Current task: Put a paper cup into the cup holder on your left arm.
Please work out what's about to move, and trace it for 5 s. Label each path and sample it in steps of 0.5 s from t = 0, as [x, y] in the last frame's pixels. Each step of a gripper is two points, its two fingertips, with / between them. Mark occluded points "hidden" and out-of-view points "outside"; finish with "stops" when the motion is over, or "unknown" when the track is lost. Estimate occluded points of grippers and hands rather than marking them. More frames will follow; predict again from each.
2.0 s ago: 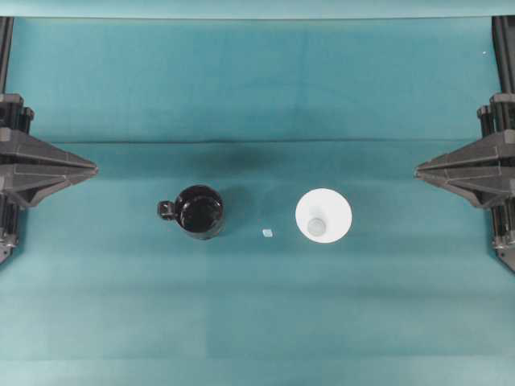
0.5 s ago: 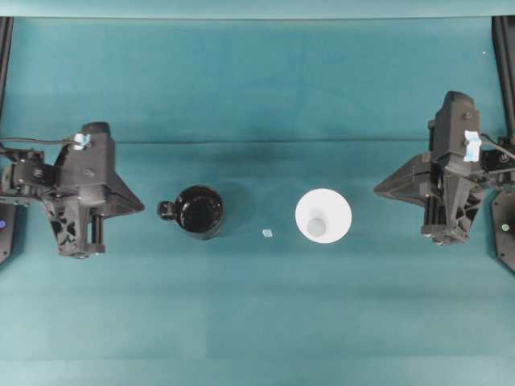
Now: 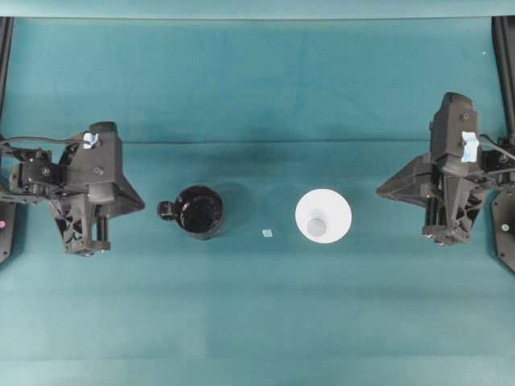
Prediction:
black cup holder with handle: [197, 211] [197, 211] [197, 211] [197, 211] [196, 210] [202, 211] [223, 208] [248, 206] [262, 207] stops
robot's left gripper: [144, 200]/[145, 209] [152, 184]/[153, 232] [168, 189]/[169, 235] [169, 186]/[171, 227] [167, 200]/[168, 216] [173, 199]/[174, 215] [195, 192]/[195, 209] [225, 189]/[225, 206] [240, 192]/[240, 208] [242, 193]/[242, 210] [241, 198]/[242, 214]

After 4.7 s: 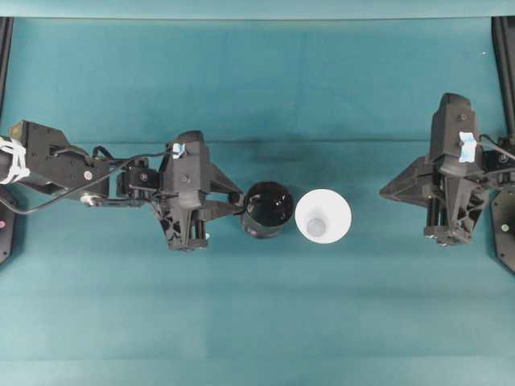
white paper cup: [323, 216] [323, 216] [323, 216] [323, 216] [323, 216] [323, 216] [323, 216] [324, 216] [329, 214] [335, 211] [319, 200]
robot's left gripper: [242, 193]/[242, 210] [241, 199]/[241, 216] [236, 201]/[236, 217] [237, 190]/[237, 228] [236, 186]/[237, 231] [213, 183]/[212, 231] [204, 183]/[204, 231] stops
robot's right gripper: [386, 191]/[386, 191] [386, 191]/[386, 191] [386, 191]/[386, 191] [390, 194]/[390, 194] [386, 207]/[389, 182] [338, 214]/[347, 162] [323, 216]/[333, 167] [319, 208]/[328, 164] [322, 191]/[323, 187] [335, 187]/[335, 187] [324, 168]/[324, 168]

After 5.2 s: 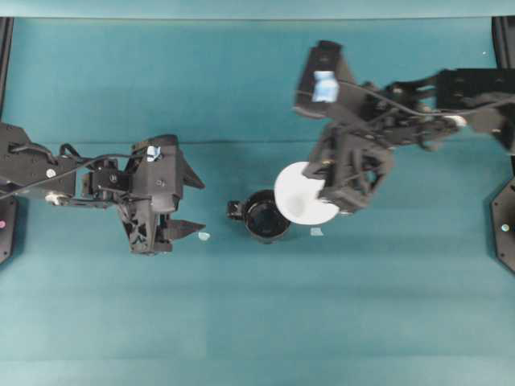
white paper cup: [306, 194] [279, 194] [270, 203] [270, 210] stops
robot's right gripper: [309, 167]/[310, 167] [282, 168]/[282, 168] [272, 178]/[272, 178] [272, 188]/[272, 187] [272, 186]/[273, 186] [269, 206]/[279, 170] [267, 211]/[280, 166] [265, 206]/[278, 160] [288, 203]/[300, 156] [307, 208]/[315, 158] [308, 213]/[312, 161]

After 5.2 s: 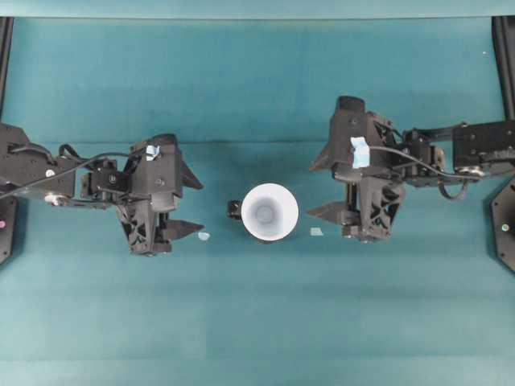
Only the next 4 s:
robot's right gripper: [310, 215]/[315, 163] [316, 218]/[320, 165] [317, 218]/[321, 166] [318, 219]/[321, 167] [322, 219]/[325, 167] stops

